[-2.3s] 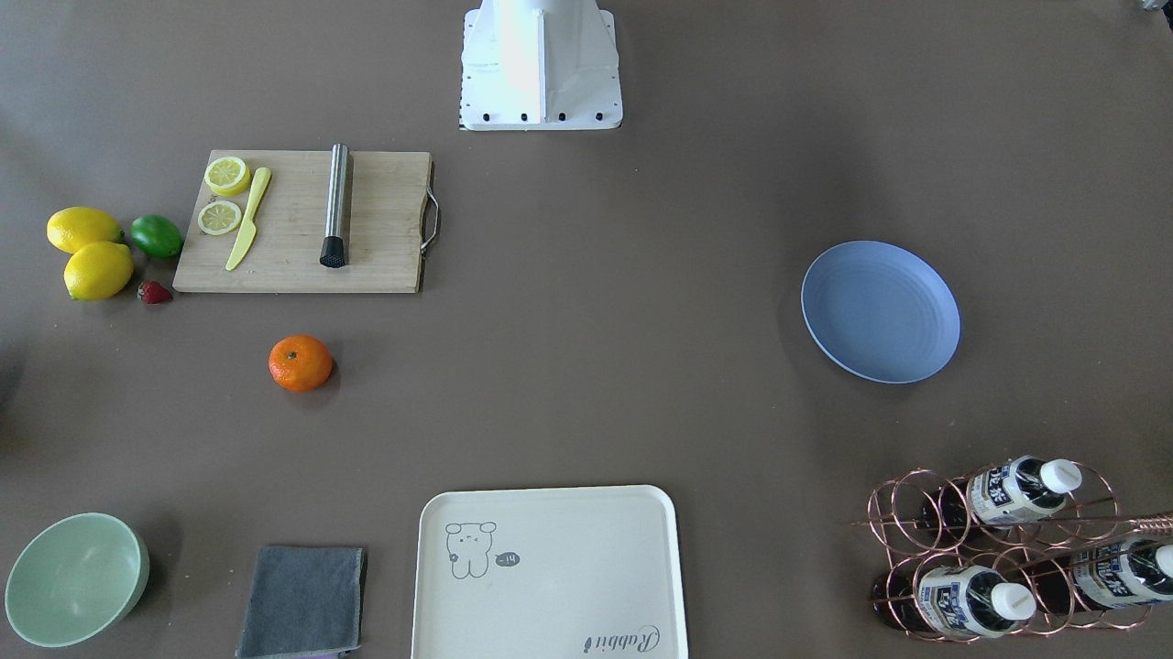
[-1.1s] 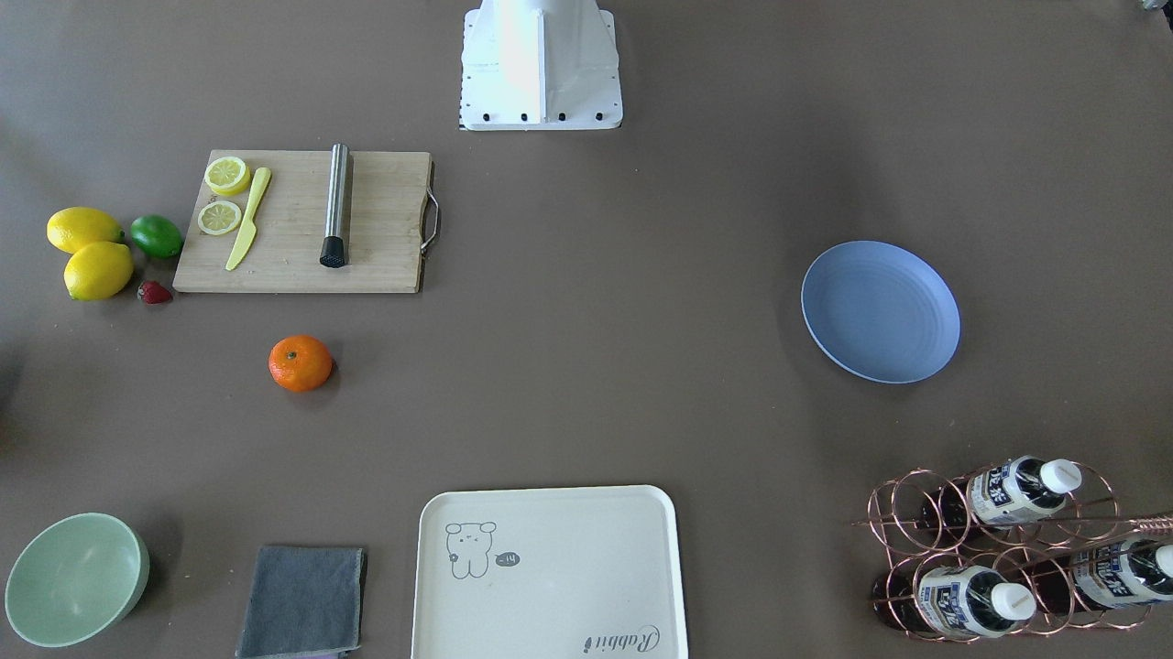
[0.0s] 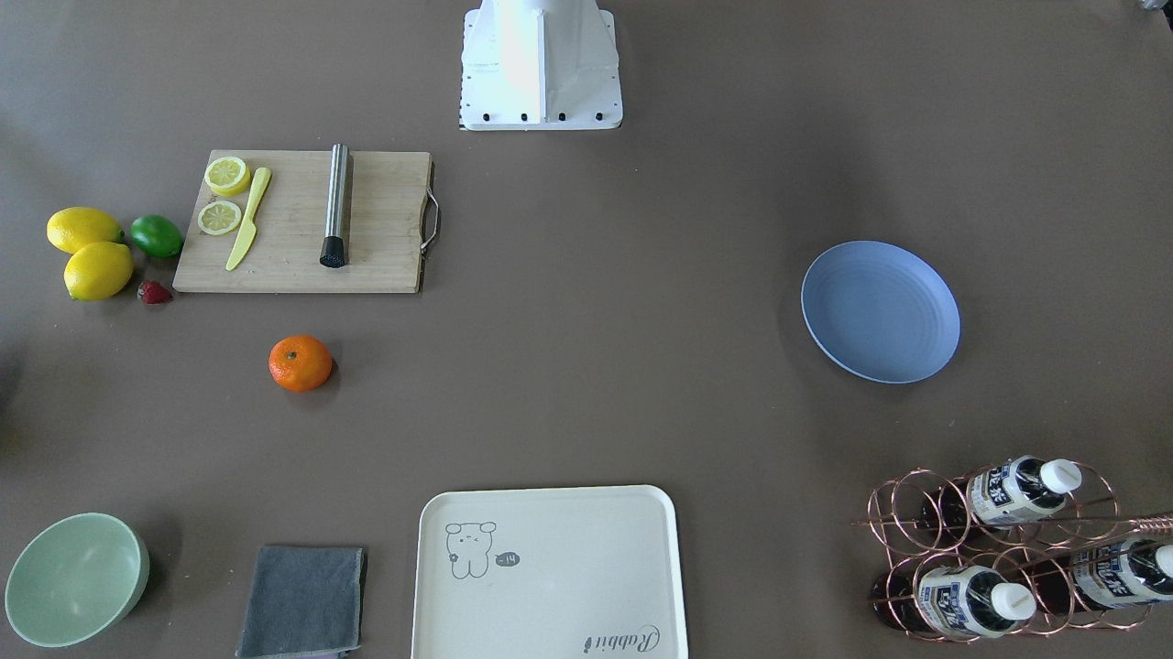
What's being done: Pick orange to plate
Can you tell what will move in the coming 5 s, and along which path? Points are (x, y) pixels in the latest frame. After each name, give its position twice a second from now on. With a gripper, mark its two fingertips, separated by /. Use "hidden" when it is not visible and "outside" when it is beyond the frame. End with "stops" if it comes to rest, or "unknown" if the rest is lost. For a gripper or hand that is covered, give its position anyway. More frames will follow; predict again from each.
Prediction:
robot's left gripper: outside outside outside outside outside outside outside outside outside outside (1117, 301)/(1059, 293)

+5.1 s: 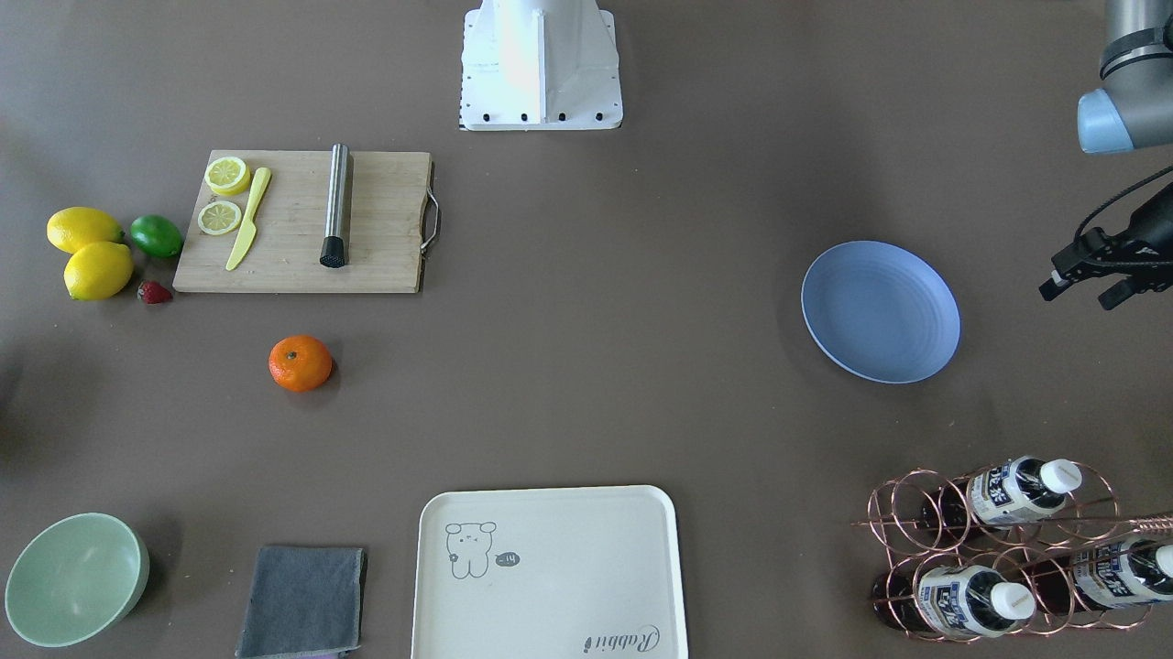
blue plate: (880, 311) (878, 311) (876, 311) (874, 311) (865, 306) (808, 305) (704, 306) (600, 307) (569, 303) (542, 299) (526, 297)
robot's left gripper: (1102, 305)/(1045, 296) (1002, 315)/(952, 306) (978, 319)/(929, 310) (949, 327)/(928, 323) (932, 318)/(930, 318) (915, 300)/(912, 299) (819, 307)/(816, 307) (681, 301)/(678, 301) (606, 278)/(603, 278) (598, 283)/(595, 283) (625, 296)/(591, 296)
robot's right gripper: outside outside outside outside outside (5, 329)/outside (137, 356)/(65, 352) (248, 358)/(179, 353) (314, 372)/(246, 366) (331, 368)/(264, 362) (337, 366)/(270, 361)

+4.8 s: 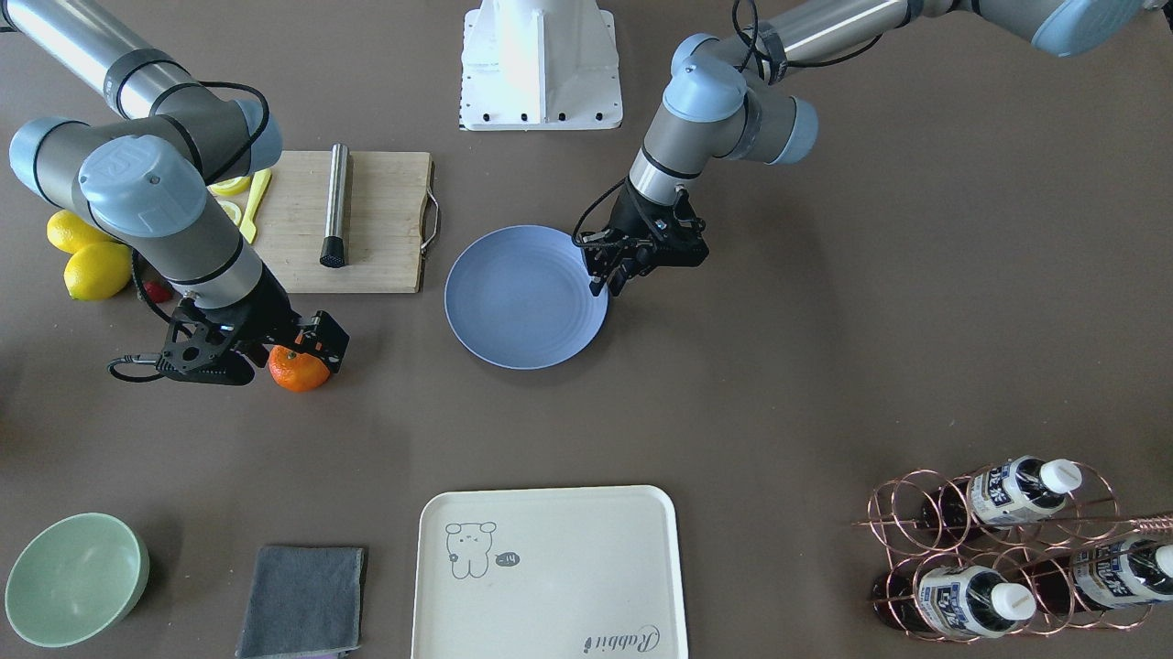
orange: (301, 362) (301, 362) (300, 363) (301, 364) (311, 360) (361, 337) (423, 309) (485, 281) (509, 286) (521, 289) (525, 289)
robot's left gripper: (606, 292)/(598, 292) (641, 296)/(587, 295) (642, 295)/(587, 295) (641, 295)/(586, 294) (659, 297)/(601, 295) (758, 318)/(692, 304) (887, 338)/(814, 318) (943, 348)/(869, 332) (974, 360)/(897, 345) stops
robot's right gripper: (335, 366)/(268, 361) (334, 365)/(268, 359) (332, 366)/(266, 358) (331, 371)/(269, 363) (338, 368)/(285, 363) (393, 343)/(338, 338) (479, 307)/(427, 302) (516, 286)/(465, 283) (539, 291)/(490, 288) (551, 297)/(501, 295) (557, 298)/(495, 292)

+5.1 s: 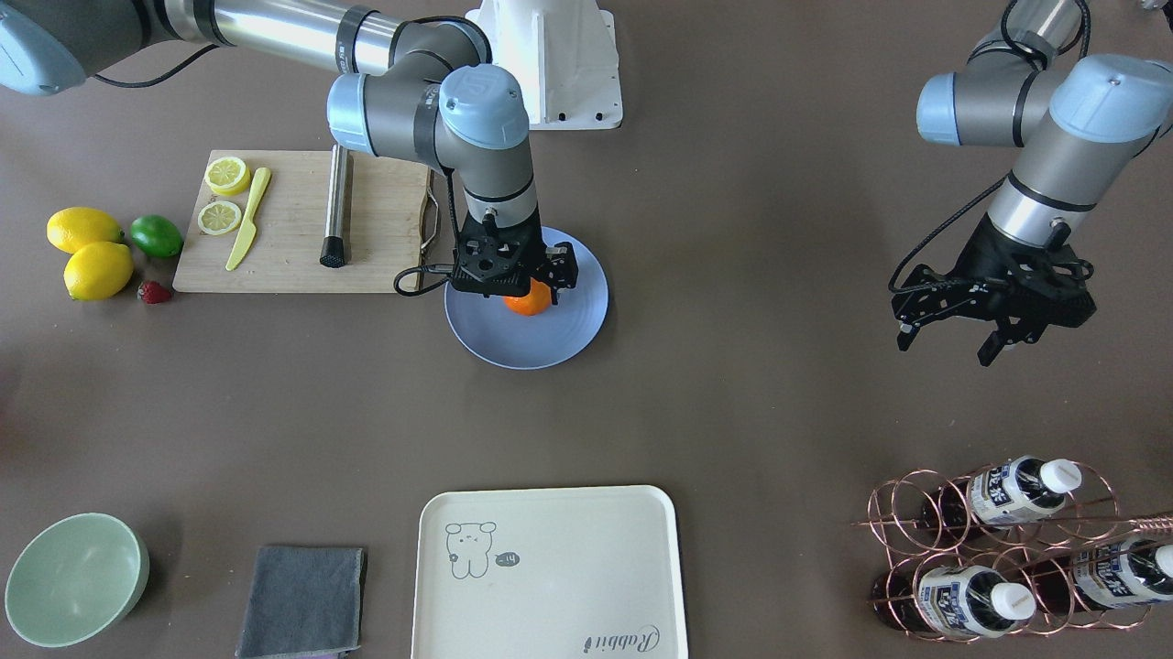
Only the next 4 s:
robot's left gripper: (979, 361)/(904, 347) (1056, 331)/(979, 315) outside/(1161, 295) outside outside outside outside stops
robot's right gripper: (553, 300)/(491, 293) (461, 303)/(391, 293) (221, 302)/(138, 301) outside outside outside stops

